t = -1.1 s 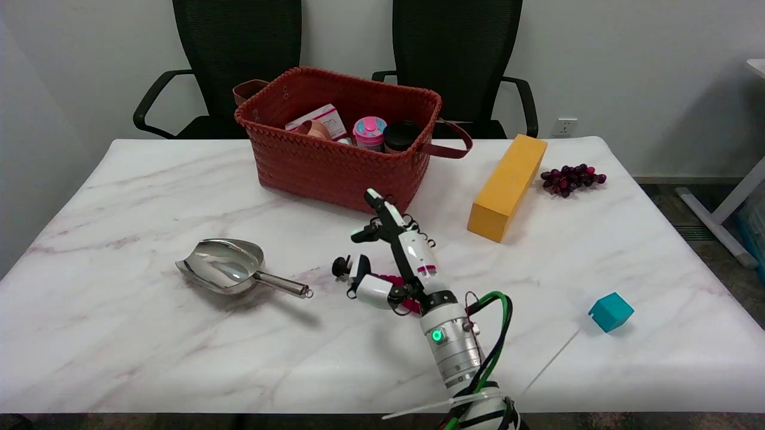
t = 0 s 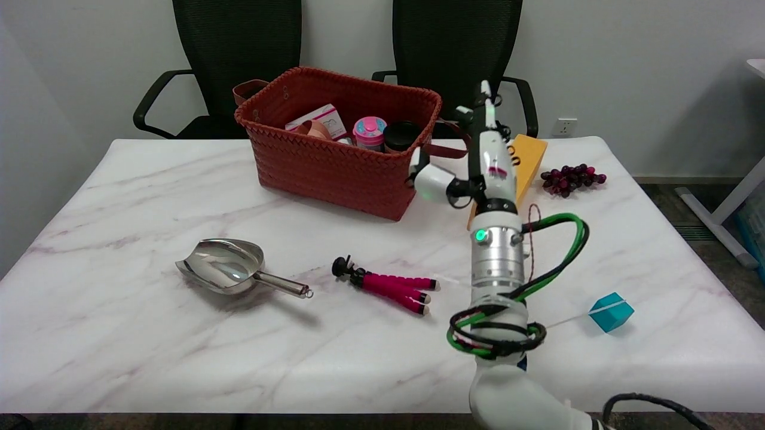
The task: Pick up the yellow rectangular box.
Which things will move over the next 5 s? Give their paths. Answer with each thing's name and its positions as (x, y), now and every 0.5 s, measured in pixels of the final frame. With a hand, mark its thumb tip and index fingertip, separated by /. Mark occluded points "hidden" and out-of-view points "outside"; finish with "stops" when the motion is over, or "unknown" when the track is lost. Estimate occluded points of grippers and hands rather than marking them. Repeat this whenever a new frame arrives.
white robot hand: (417, 150)/(484, 82) (449, 115)/(548, 49) (494, 91)/(591, 57) (496, 97)/(598, 71) (508, 116)/(608, 96) (510, 136)/(607, 128) (504, 145)/(595, 146) (496, 153)/(583, 161) (486, 155)/(569, 165) (481, 164)/(557, 176) (480, 171)/(549, 185)

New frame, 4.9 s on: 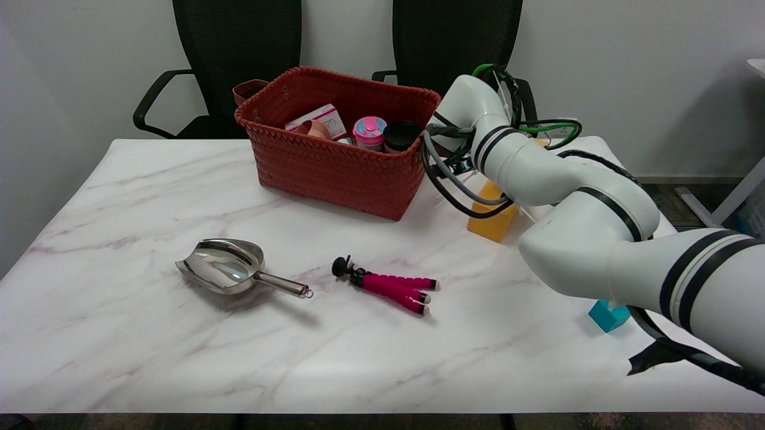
yellow rectangular box: (507, 188) (507, 188) (507, 188) (507, 188) (506, 188) (506, 188) (508, 187) (510, 183) (513, 173) (517, 164) (518, 146)
white robot hand: (480, 170)/(550, 184) (480, 174)/(544, 190) (482, 176)/(540, 192) (486, 177)/(536, 194) (488, 178)/(530, 195) (490, 178)/(527, 195) (491, 177)/(528, 194) (493, 173)/(529, 190) (496, 165)/(532, 181) (499, 156)/(536, 171) (500, 139)/(537, 153)

